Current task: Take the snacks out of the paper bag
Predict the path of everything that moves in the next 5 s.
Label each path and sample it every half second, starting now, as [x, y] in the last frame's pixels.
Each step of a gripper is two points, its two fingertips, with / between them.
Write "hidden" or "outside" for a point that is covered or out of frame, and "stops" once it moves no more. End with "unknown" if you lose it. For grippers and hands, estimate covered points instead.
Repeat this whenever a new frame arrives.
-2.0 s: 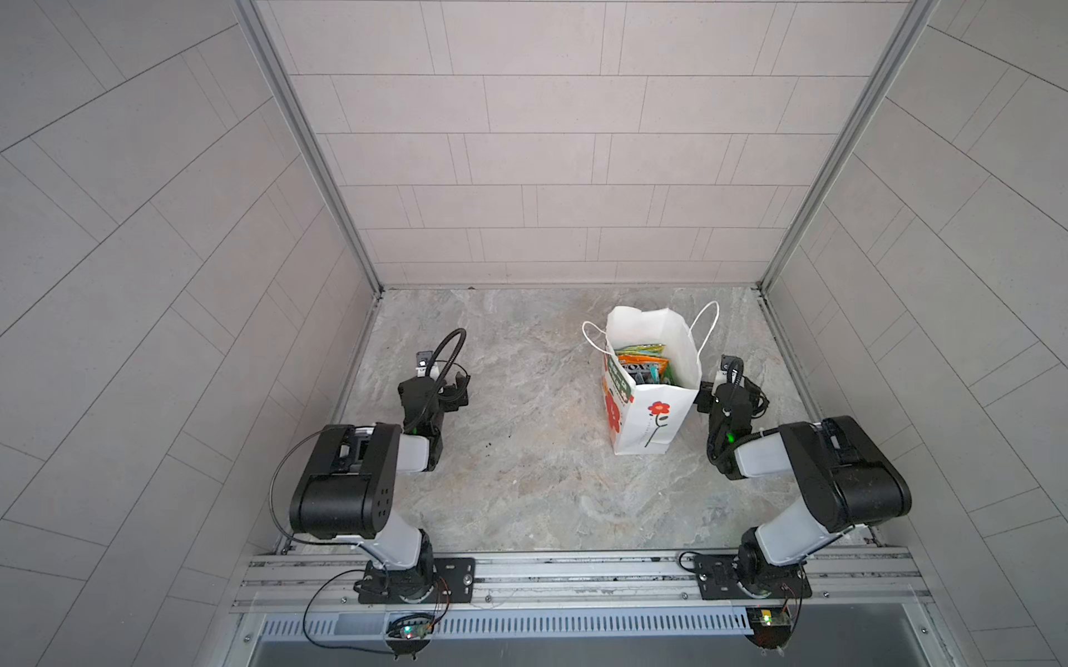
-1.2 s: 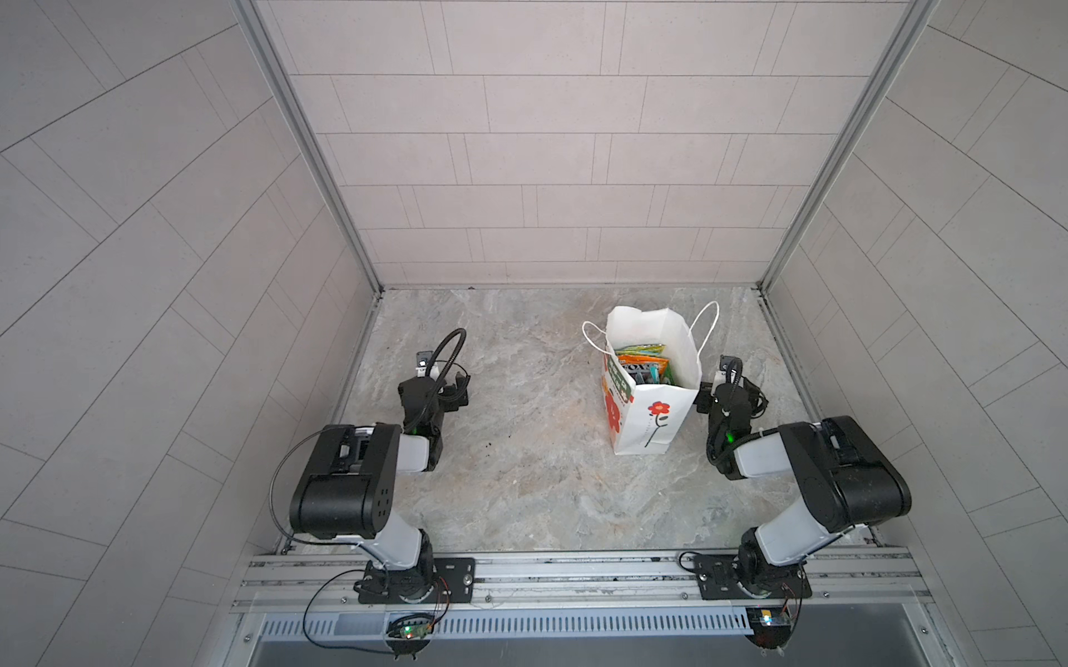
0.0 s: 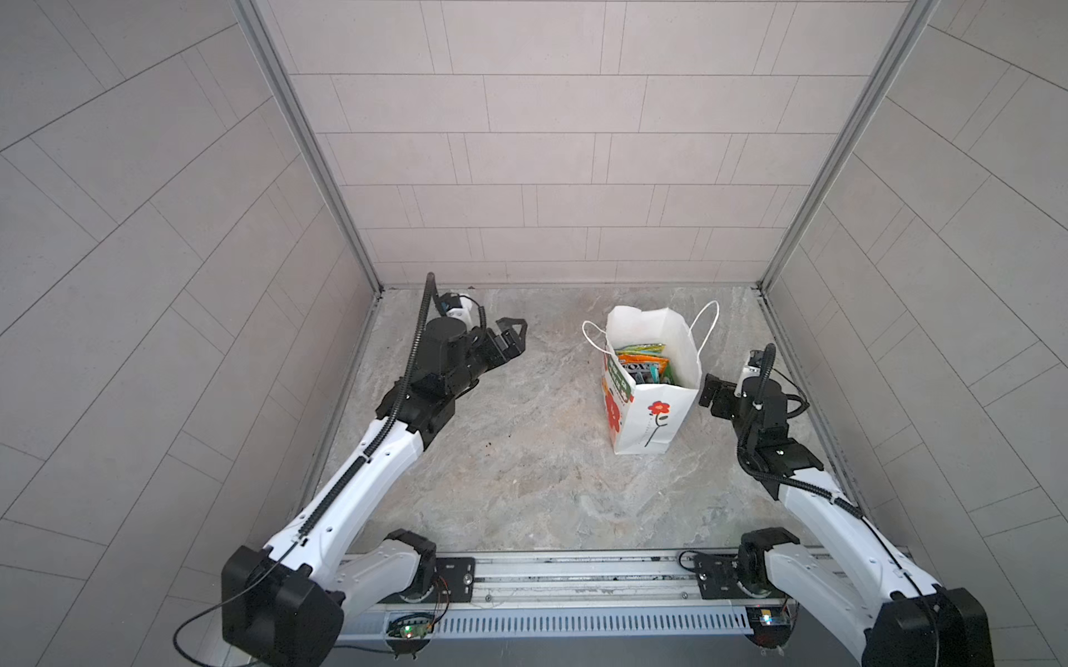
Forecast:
white paper bag with red flowers: [649, 380] [649, 380] [649, 380] [649, 380] [642, 379] [604, 370] [554, 352] [522, 338] [523, 335] [540, 344] [546, 353]
orange Fox's candy packet: [644, 367] [644, 367] [644, 367] [644, 367] [636, 366] [602, 358] [558, 338] [527, 323] [530, 321] [549, 339] [564, 353]
yellow-green Fox's candy packet: [641, 355] [641, 355] [641, 355] [640, 356] [633, 356] [603, 348] [566, 331] [536, 318] [539, 318] [559, 335] [570, 348]
teal-green Fox's candy packet: [647, 377] [647, 377] [647, 377] [647, 377] [639, 376] [602, 366] [551, 348] [517, 333] [518, 329] [532, 346] [545, 362]
left gripper: [521, 320]/[526, 328] [594, 312]/[597, 323] [598, 318]/[600, 327] [598, 320]/[598, 326] [590, 316]/[590, 321] [561, 296]/[561, 301] [529, 275]/[529, 280] [512, 267]/[512, 272] [521, 272]/[521, 277] [547, 296]/[547, 301] [568, 317]/[568, 322]
right gripper: [701, 394]/[708, 375] [691, 407]/[699, 389] [690, 409]/[699, 391] [687, 414]/[695, 396] [675, 423]/[683, 404] [632, 422]/[637, 405] [576, 408]/[572, 393] [545, 396]/[541, 381] [558, 400]/[553, 385] [619, 400]/[617, 385] [657, 403]/[654, 386]

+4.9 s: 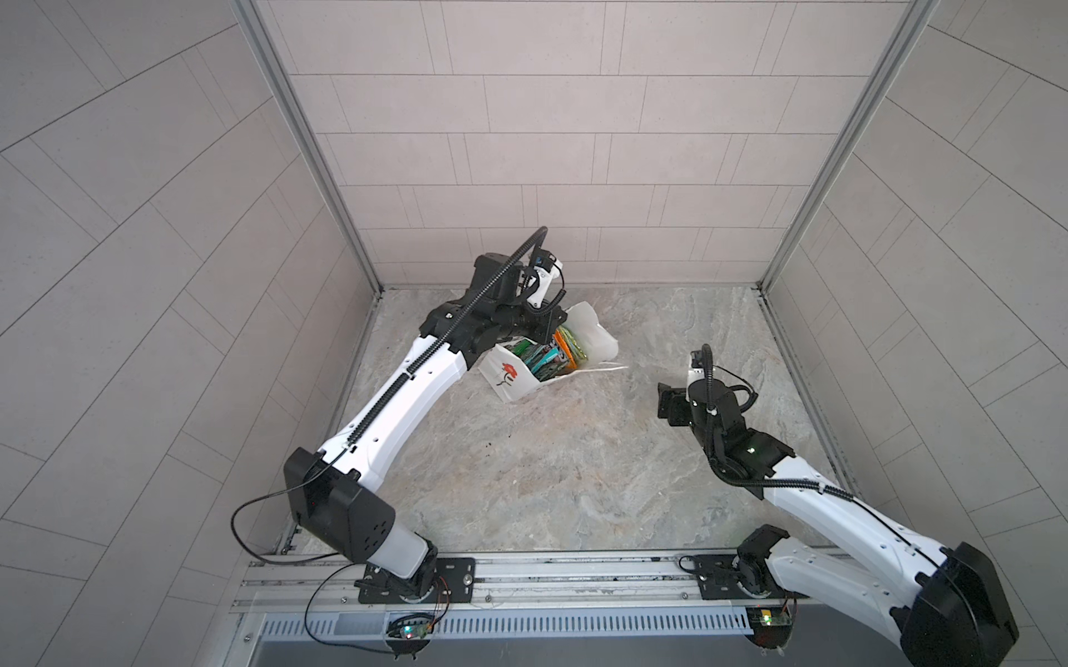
white paper bag with red flowers: [544, 349] [559, 379] [566, 394] stops
orange Fox's candy packet: [562, 350] [573, 374] stops
yellow-green Fox's candy packet: [569, 345] [579, 369] [584, 382] hidden hidden hidden hidden hidden hidden hidden hidden
teal-green Fox's candy packet: [542, 359] [559, 381] [567, 393] stops
left gripper: [566, 315]/[566, 320] [584, 331]/[583, 336] [591, 339]/[589, 344] [585, 335]/[583, 340] [582, 333]/[581, 339] [582, 333]/[581, 339] [578, 330]/[576, 335] stops
right gripper: [659, 402]/[657, 385] [642, 414]/[630, 391] [622, 430]/[603, 407] [605, 437]/[587, 417] [591, 422]/[580, 400] [580, 410]/[574, 387] [573, 399]/[570, 385] [573, 392]/[573, 385] [587, 388]/[586, 382] [590, 391]/[589, 386] [590, 410]/[583, 396]

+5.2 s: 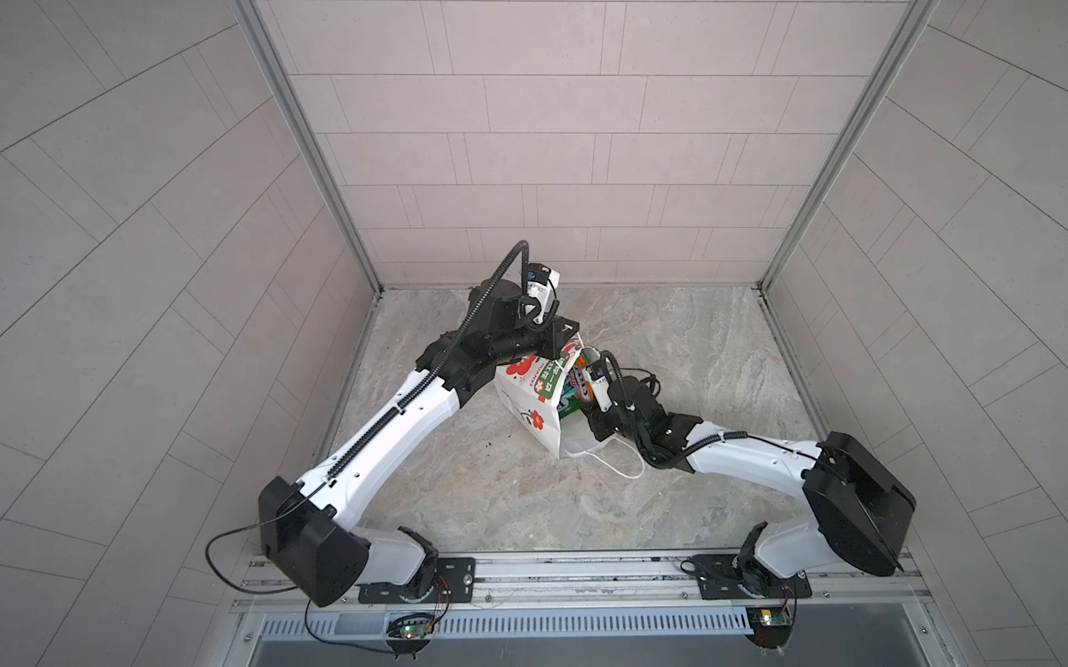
orange Fox's candy packet: [577, 379] [574, 375] hidden hidden hidden [597, 380] stops
right gripper: [589, 420]/[579, 400] [582, 412]/[574, 392] [572, 405]/[569, 385] [574, 400]/[572, 394] [594, 398]/[592, 392] [613, 396]/[612, 391] [623, 411]/[616, 401] [625, 433]/[610, 414] [628, 428]/[614, 411] [630, 425]/[616, 408] [621, 419]/[608, 404]

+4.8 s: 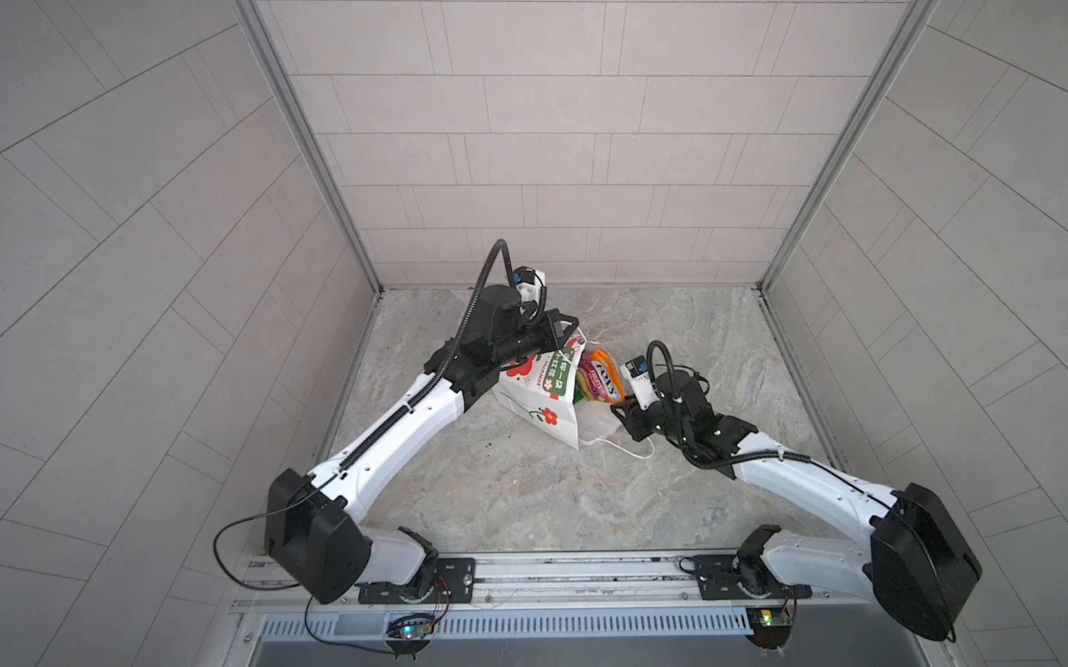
orange Fox's candy packet: [601, 377] [598, 375] [601, 374] [629, 364] [687, 349] [674, 341] [657, 333] [649, 333] stops
left gripper: [579, 318]/[579, 323] [579, 318]/[579, 323] [570, 317]/[570, 322] [563, 314]/[563, 319] [562, 318]/[561, 323] stops
right gripper: [626, 424]/[611, 407] [613, 411]/[604, 399] [614, 396]/[612, 391] [641, 389]/[639, 384] [688, 353]/[686, 346] [678, 345]/[677, 339] [663, 340]/[663, 334] [659, 343]/[659, 338] [665, 351]/[672, 337] [670, 372]/[662, 351] [638, 412]/[624, 392]

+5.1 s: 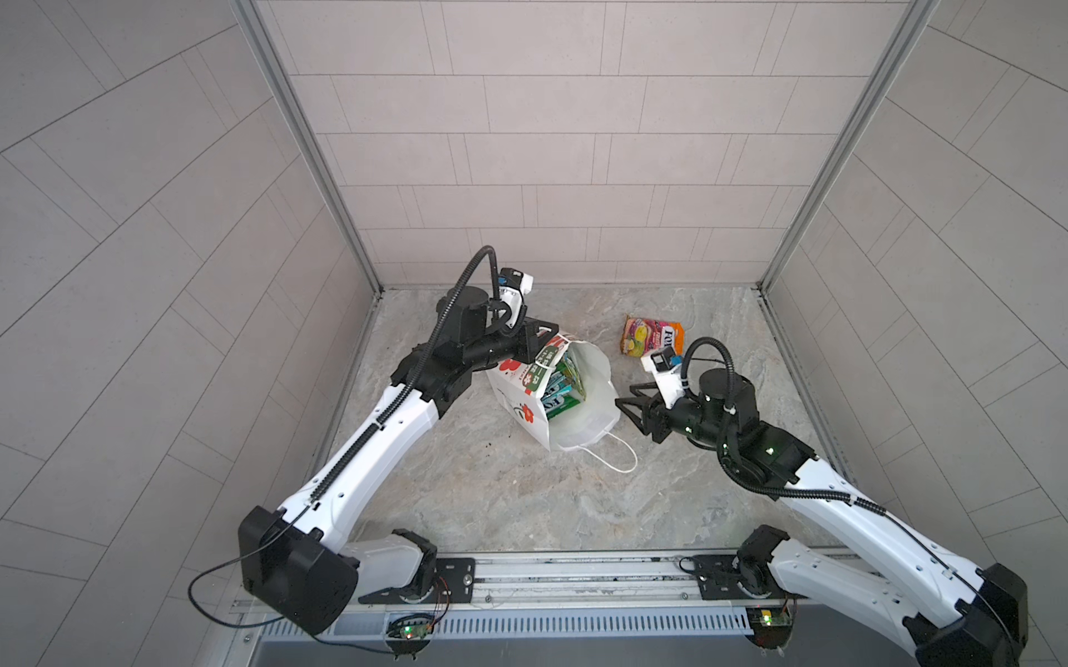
yellow-green Fox's candy packet: [564, 374] [564, 374] [564, 374] [564, 375] [564, 375] [564, 375] [562, 371] [563, 368] [575, 370] [592, 372] [609, 380]
right gripper: [631, 420]/[616, 400] [606, 442]/[586, 422] [598, 441]/[578, 421] [591, 448]/[574, 429] [584, 438]/[573, 418] [577, 421]/[569, 400] [570, 404]/[564, 388] [567, 393]/[565, 385] [586, 390]/[584, 384] [617, 387]/[616, 382] [637, 385]/[636, 380]

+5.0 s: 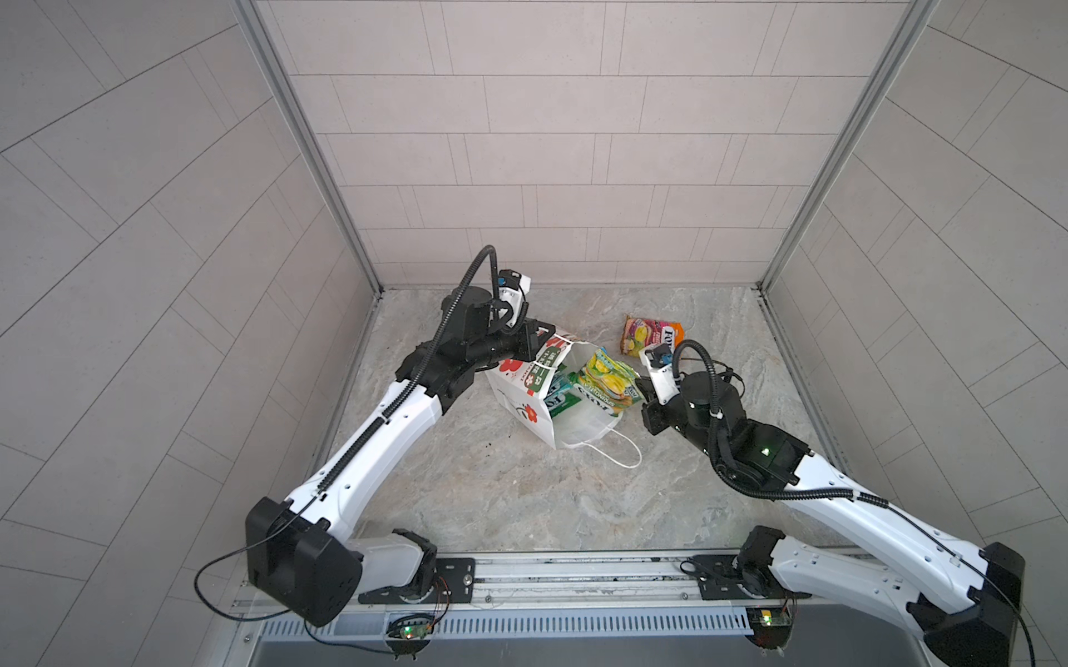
yellow-green Fox's candy packet: [609, 380] [643, 372] [687, 342] [712, 339] stops
right gripper: [637, 385]/[636, 380] [669, 365]/[667, 359] [706, 352]/[706, 345] [721, 342]/[723, 336] [728, 343]/[729, 338] [726, 349]/[726, 341] [720, 361]/[717, 345] [685, 401]/[668, 370] [622, 425]/[600, 398] [593, 422]/[576, 398] [568, 417]/[555, 396]

